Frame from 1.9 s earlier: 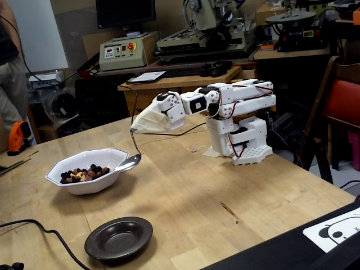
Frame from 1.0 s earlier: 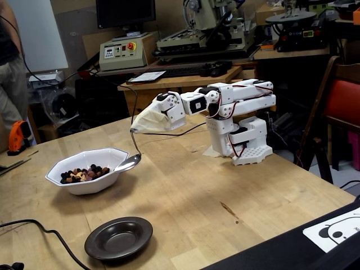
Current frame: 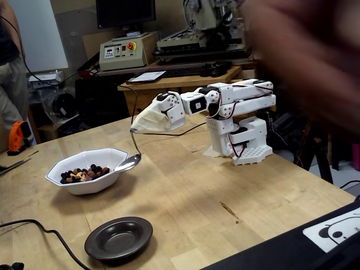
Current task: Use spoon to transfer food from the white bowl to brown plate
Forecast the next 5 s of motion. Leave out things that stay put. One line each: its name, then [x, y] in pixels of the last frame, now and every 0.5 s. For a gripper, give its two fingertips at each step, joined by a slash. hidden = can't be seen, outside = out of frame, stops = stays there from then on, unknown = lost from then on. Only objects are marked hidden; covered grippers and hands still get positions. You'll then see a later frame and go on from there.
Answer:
metal spoon: [130, 158] [130, 158] [130, 158] [130, 158] [118, 147] [106, 136] [96, 127] [97, 127] [100, 129] [106, 134] [112, 139]
taped white gripper: [131, 128]/[133, 132] [131, 128]/[133, 132] [131, 128]/[133, 132] [131, 128]/[133, 132] [120, 116]/[122, 120] [108, 104]/[110, 108] [99, 95]/[102, 100] [102, 103]/[103, 107] [104, 110]/[106, 114] [106, 116]/[108, 120] [108, 123]/[110, 127]

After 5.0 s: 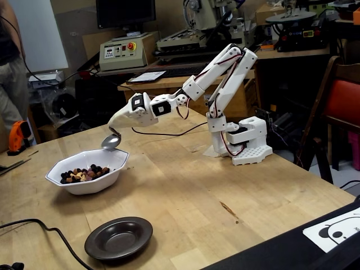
metal spoon: [112, 139] [107, 150] [98, 145] [86, 141] [96, 149] [105, 157] [107, 161] [99, 161] [96, 159] [98, 161] [99, 163]
taped white gripper: [108, 123]/[110, 127] [106, 130]/[108, 134] [97, 124]/[99, 127] [89, 120]/[91, 124] [98, 132]/[100, 135] [107, 143]/[109, 146] [108, 150]/[110, 153] [100, 150]/[102, 153] [97, 149]/[100, 152] [100, 155]/[102, 158] [100, 156]/[102, 159]

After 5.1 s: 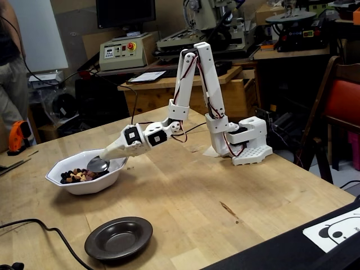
metal spoon: [99, 163] [100, 166] [98, 172] [98, 176] [95, 174] [92, 166] [91, 158] [95, 146] [100, 142] [110, 150] [128, 159]
portion of nuts and dried fruit: [92, 175] [92, 176] [91, 178] [92, 179] [91, 178] [88, 173] [87, 164] [91, 152] [96, 147] [106, 156] [124, 166]
taped white gripper: [100, 155]/[102, 159] [98, 152]/[101, 156] [98, 157]/[100, 161] [97, 158]/[100, 162] [94, 150]/[96, 154] [92, 140]/[94, 144] [91, 131]/[93, 135] [95, 118]/[97, 122] [101, 112]/[103, 116] [111, 117]/[113, 121] [128, 122]/[131, 126]

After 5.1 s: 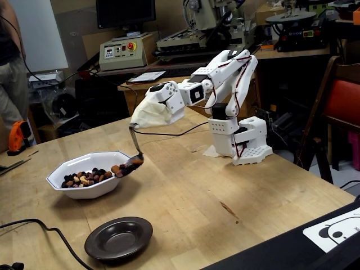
metal spoon: [130, 160] [134, 162] [133, 166] [130, 174] [126, 182] [139, 184] [142, 183] [127, 180] [118, 181] [118, 185] [121, 195]
portion of nuts and dried fruit: [127, 168] [130, 170] [130, 175] [127, 190] [121, 218] [125, 232] [126, 235] [122, 234] [120, 235] [120, 235] [121, 238]
taped white gripper: [130, 123]/[133, 127] [134, 125]/[137, 129] [134, 130]/[137, 134] [130, 138]/[133, 142] [123, 146]/[126, 150] [139, 145]/[143, 149] [143, 143]/[147, 147] [127, 141]/[131, 145] [118, 143]/[121, 147] [119, 149]/[122, 153] [121, 161]/[124, 164]

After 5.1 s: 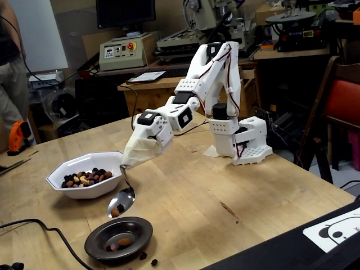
metal spoon: [123, 198] [114, 194] [103, 187] [110, 194] [105, 166] [107, 146] [118, 143] [124, 141] [122, 142] [120, 143] [118, 143]
taped white gripper: [121, 164]/[125, 168] [120, 166]/[123, 169] [118, 164]/[121, 168] [119, 165]/[123, 169] [110, 129]/[113, 133] [107, 114]/[110, 118] [118, 111]/[121, 115] [124, 110]/[127, 114] [123, 111]/[126, 115] stops

